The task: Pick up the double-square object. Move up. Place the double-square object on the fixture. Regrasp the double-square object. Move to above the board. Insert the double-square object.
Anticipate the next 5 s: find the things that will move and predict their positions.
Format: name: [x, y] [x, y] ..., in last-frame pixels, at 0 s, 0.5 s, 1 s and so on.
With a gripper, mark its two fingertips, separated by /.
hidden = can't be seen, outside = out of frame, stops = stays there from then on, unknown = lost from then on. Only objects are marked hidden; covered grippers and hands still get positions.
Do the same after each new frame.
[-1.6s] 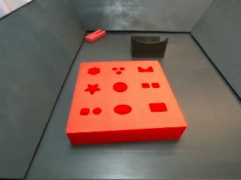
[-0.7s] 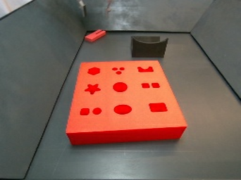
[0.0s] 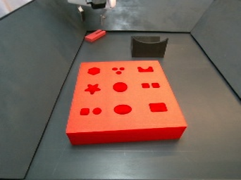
gripper: [102, 25]/[85, 22] [101, 30]/[86, 26] [100, 35]/[87, 29] [99, 39]/[88, 31] [98, 41]/[89, 33] [96, 42]/[90, 33] [96, 43]/[93, 33] [97, 43]/[94, 33] [99, 43]/[91, 35] [97, 40]/[93, 36] [96, 39]/[92, 36]

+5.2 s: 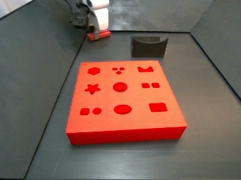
red double-square peg: [99, 36] [98, 27] [98, 22] [98, 15] [97, 8] hidden hidden hidden hidden hidden [126, 2]
gripper: [97, 38]/[93, 35] [96, 30]/[92, 27] [96, 25]/[92, 22] [96, 19]/[92, 16] [95, 11]/[91, 9] [94, 1]/outside outside outside outside outside [133, 2]/[121, 3]

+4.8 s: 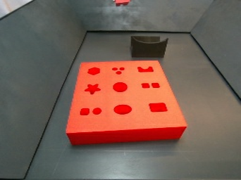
red double-square peg: [123, 1] [131, 3] [139, 6] [146, 6] [149, 12] [149, 27] [149, 38] [149, 43] stops
gripper: [130, 1]/[118, 2] [137, 3]/[125, 4] [147, 4]/[135, 4] [154, 4]/[142, 5] [159, 7]/[147, 8] [156, 27]/[146, 27] [155, 41]/[146, 41] [162, 42]/[140, 41] [166, 26]/[142, 26] [170, 10]/[144, 9] [174, 2]/outside

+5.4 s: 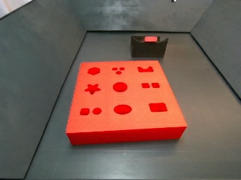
red double-square peg: [149, 44] [149, 44] [149, 44] [149, 44] [149, 44] [149, 44] [149, 44] [149, 42] [151, 34] hidden hidden
gripper: [173, 2]/outside [171, 2]/outside outside outside outside [164, 11]/[139, 9] [160, 27]/[137, 26] [159, 40]/[137, 39] [156, 36]/[146, 35] [162, 18]/[151, 17] outside

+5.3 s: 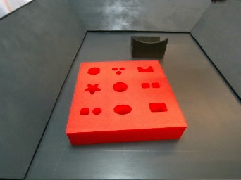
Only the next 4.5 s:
red double-square peg: hidden hidden hidden hidden hidden [144, 3] [154, 19] [160, 43] [158, 60] [156, 66]
gripper: outside outside outside outside outside outside [168, 10]/[148, 11] [174, 43]/[157, 43] [167, 54]/[151, 54] [165, 61]/[149, 61]

